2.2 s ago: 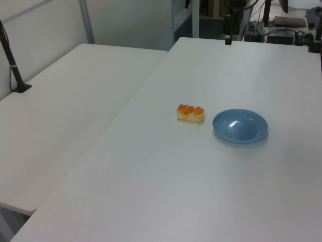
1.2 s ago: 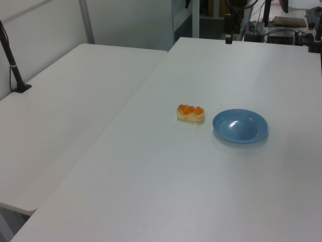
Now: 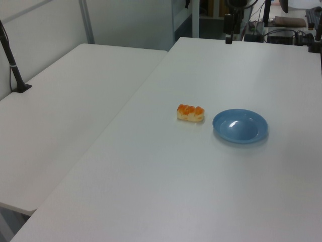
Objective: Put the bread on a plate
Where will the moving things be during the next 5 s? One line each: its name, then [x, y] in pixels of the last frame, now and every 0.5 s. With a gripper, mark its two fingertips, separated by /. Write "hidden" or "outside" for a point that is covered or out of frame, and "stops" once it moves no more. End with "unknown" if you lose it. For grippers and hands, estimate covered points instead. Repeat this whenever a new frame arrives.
gripper: [236, 34]/[229, 44] [236, 34]/[229, 44] [236, 34]/[228, 43] [231, 39]/[224, 48] [223, 45]/[216, 54] [214, 55]/[207, 64] [200, 80]/[194, 91] [197, 81]/[190, 92] [221, 47]/[213, 56] [221, 49]/[213, 59] [222, 50]/[214, 59]

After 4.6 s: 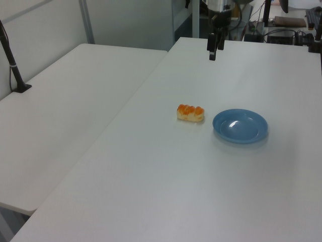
gripper: [220, 50]/[213, 60] [223, 49]/[215, 59] [224, 44]/[216, 54] [227, 43]/[218, 52] [227, 42]/[218, 52] stops

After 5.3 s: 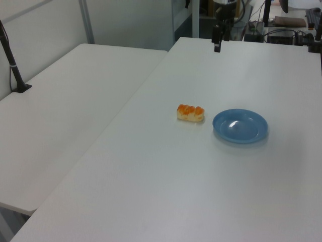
orange-topped bread roll: [191, 113] [191, 113] [191, 113] [190, 114] [187, 109] [206, 100] [231, 107] [244, 120] [239, 123] stops
gripper: [226, 41]/[218, 52] [209, 77]/[203, 89] [195, 97]/[188, 108] [190, 110]/[185, 120] [186, 106]/[182, 112] [205, 98]/[201, 104] [238, 105]/[236, 112] [242, 118]/[240, 125] [236, 121]/[234, 129] [235, 113]/[230, 126] [231, 83]/[225, 95]

